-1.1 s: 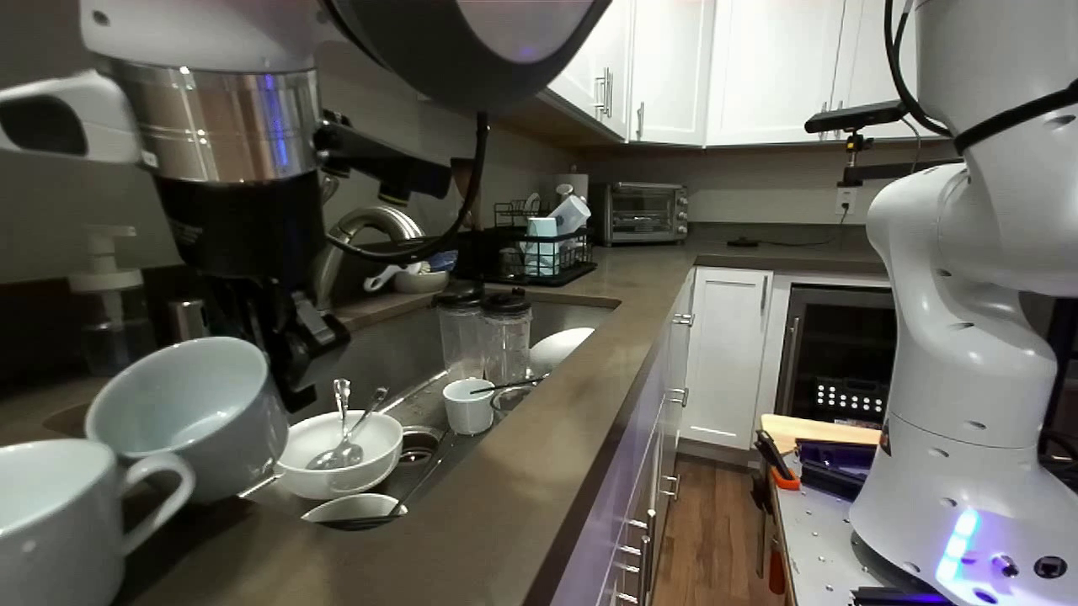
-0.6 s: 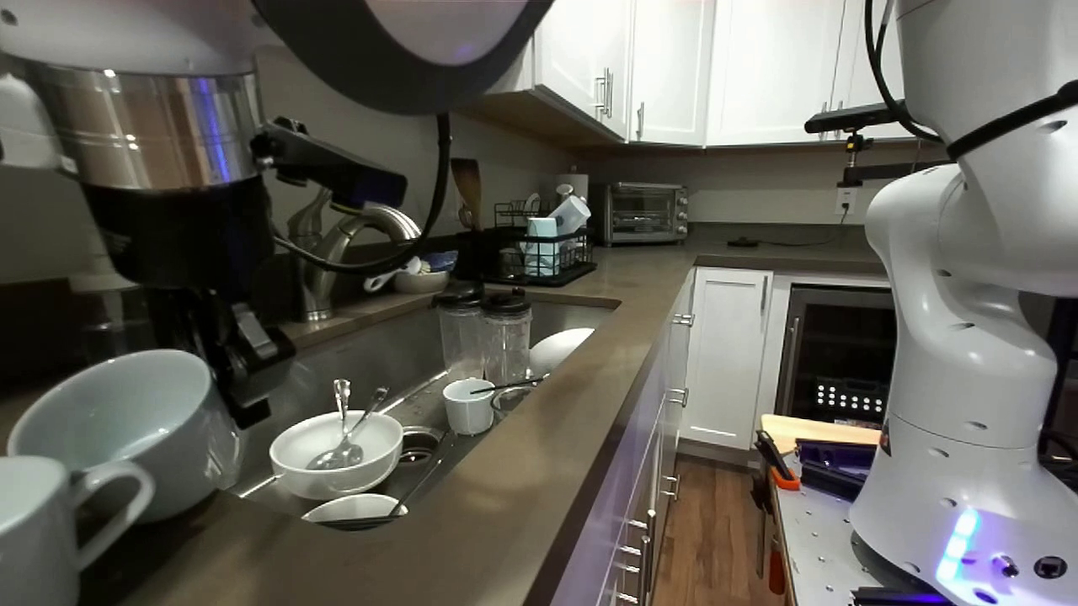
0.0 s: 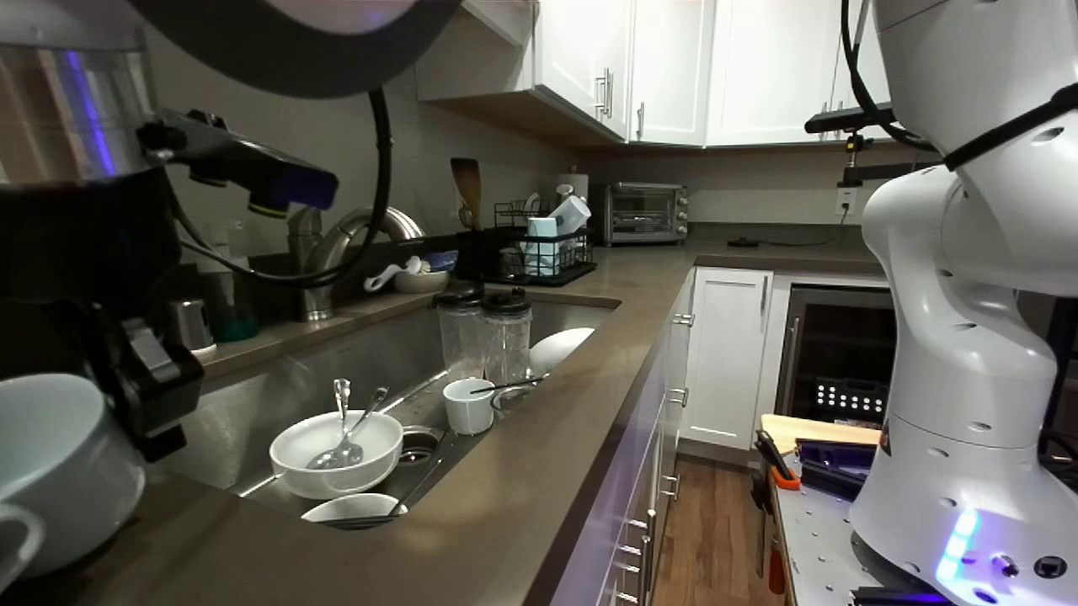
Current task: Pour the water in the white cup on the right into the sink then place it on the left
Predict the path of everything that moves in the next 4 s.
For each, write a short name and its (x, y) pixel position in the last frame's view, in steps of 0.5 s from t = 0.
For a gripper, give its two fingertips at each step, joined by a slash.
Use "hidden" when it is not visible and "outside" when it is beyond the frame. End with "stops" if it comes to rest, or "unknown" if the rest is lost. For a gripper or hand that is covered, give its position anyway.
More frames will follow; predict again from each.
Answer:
wide white cup: (47, 473) (29, 487) (30, 483) (35, 477) (33, 482) (31, 488) (28, 495) stops
gripper: (155, 435)/(165, 447) (109, 451)/(120, 463) (121, 452)/(129, 463) (132, 453)/(138, 464) (131, 462)/(137, 472) (125, 475)/(130, 484) (126, 478)/(130, 488) (130, 491)/(138, 508) (146, 463)/(168, 500)

